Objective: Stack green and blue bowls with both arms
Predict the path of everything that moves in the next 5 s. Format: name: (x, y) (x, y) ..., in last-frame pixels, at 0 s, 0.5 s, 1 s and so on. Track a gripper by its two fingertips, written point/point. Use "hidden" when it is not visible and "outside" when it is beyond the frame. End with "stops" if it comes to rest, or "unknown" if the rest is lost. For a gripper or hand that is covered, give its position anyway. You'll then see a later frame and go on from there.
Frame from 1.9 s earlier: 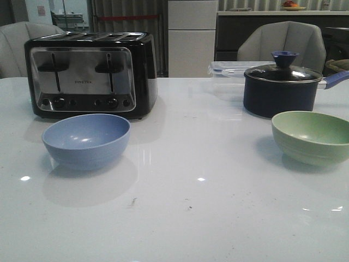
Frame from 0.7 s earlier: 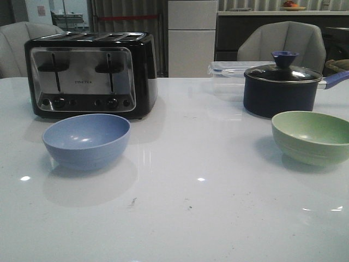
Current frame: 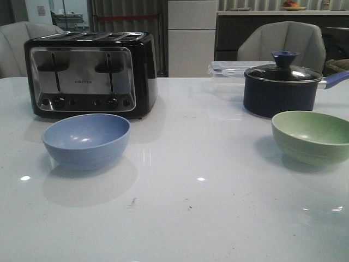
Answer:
green bowl: (314, 138) (314, 138) (314, 138) (314, 138) (302, 110) (211, 138) (185, 161) (183, 172) stops
robot's left gripper: outside outside outside outside outside outside outside outside outside (19, 127)/(54, 128) (50, 146)/(61, 146)
robot's right gripper: outside outside outside (345, 143)/outside (348, 115)/outside (228, 124)/(239, 123) (210, 166)/(223, 163) (209, 113)/(237, 107) (286, 76)/(317, 66) (308, 58)/(338, 49) (308, 58)/(338, 49)

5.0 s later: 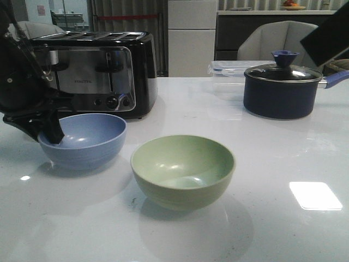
blue bowl: (82, 141) (104, 114) (167, 117) (180, 151) (182, 158) stops
robot's left gripper: (51, 145)/(61, 146) (68, 96)/(75, 96) (143, 111)/(150, 112) (146, 142)/(165, 147) (114, 66)/(139, 72) outside outside outside outside outside outside
robot's right gripper: (308, 58)/(338, 49) (308, 58)/(338, 50) (308, 58)/(338, 50) (308, 58)/(338, 50) (308, 58)/(338, 50) (308, 58)/(338, 50) (321, 61)/(340, 54) (326, 59)/(335, 55) stops

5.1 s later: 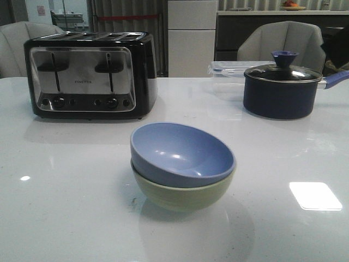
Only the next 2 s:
robot's right gripper: (326, 60)/(336, 56) (326, 60)/(336, 56) outside outside outside

